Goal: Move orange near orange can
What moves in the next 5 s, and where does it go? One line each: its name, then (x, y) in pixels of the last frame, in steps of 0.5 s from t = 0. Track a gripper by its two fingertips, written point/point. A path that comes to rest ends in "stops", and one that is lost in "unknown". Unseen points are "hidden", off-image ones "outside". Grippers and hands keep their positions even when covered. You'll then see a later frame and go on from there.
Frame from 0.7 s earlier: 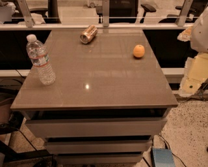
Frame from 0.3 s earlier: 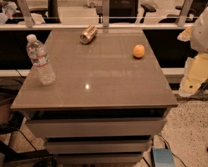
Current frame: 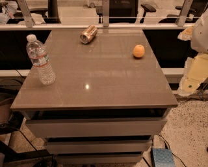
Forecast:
orange fruit: (139, 51) (139, 51) (139, 51) (139, 51) (139, 51) (139, 51) (139, 51) (139, 51) (138, 49) (137, 46) (136, 47)
robot gripper: (183, 93)/(180, 37) (173, 81)/(178, 31) (166, 66)/(177, 24) (160, 57)/(177, 25) (152, 53)/(171, 29) (143, 56)/(161, 36) (135, 59)/(152, 41) (133, 57)/(142, 46) (132, 52)/(136, 45) (131, 49)/(135, 43) (130, 50)/(134, 44)

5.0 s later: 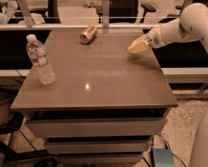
orange fruit: (136, 47) (124, 43) (112, 38) (103, 35) (100, 37) (99, 38) stops
robot gripper: (130, 50)/(134, 44) (118, 45)/(122, 40) (107, 40)/(110, 35) (98, 38)/(101, 33) (95, 39)/(98, 35) (94, 40)/(98, 36) (94, 41)/(98, 37) (93, 42)/(99, 35) (92, 45)/(103, 31) (94, 45)/(107, 28) (103, 44)/(116, 26)

